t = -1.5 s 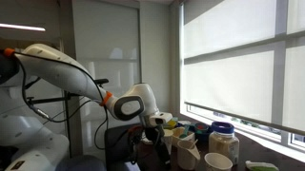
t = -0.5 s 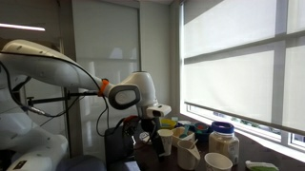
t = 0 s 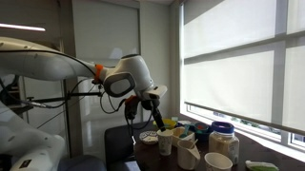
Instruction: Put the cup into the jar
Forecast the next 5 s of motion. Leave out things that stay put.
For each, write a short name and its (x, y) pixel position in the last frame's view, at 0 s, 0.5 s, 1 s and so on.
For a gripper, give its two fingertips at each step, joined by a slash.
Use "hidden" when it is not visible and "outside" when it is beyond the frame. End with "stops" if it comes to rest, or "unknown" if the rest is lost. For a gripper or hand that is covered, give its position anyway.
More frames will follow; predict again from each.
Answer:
patterned paper cup: (165, 142) (165, 142) (165, 142) (165, 142) (165, 142) (174, 125) (184, 105) (194, 84) (202, 93) (210, 103) (217, 112)
gripper: (164, 131)/(160, 120) (166, 134)/(163, 123) (167, 141)/(165, 129) (169, 143)/(167, 133) (168, 143)/(167, 140) (168, 132)/(168, 132) (175, 113)/(175, 113) (193, 85)/(193, 84) (196, 83)/(196, 83) (200, 96)/(200, 96) (225, 108)/(224, 108)

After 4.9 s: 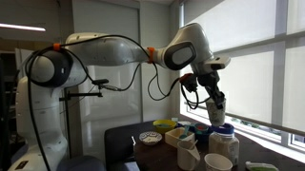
patterned paper cup: (216, 112) (220, 111) (224, 109) (226, 108) (222, 107) (214, 103) (207, 97) (206, 96) (206, 96) (208, 98) (219, 105)
gripper: (221, 108)/(221, 108) (237, 104)/(237, 104) (236, 102)/(236, 102) (234, 107)/(234, 106) (233, 110)/(232, 110) (219, 99)/(219, 98) (213, 95)/(213, 94) (212, 93)/(212, 93) (212, 93)/(212, 93) (213, 94)/(213, 94) (226, 102)/(226, 102)

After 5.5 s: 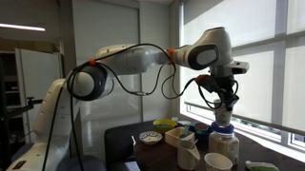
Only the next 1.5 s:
patterned paper cup: (223, 113) (224, 114) (224, 119) (223, 124)
gripper: (230, 111)/(230, 110) (231, 114)/(231, 113) (231, 115)/(231, 114) (233, 118)/(228, 114)

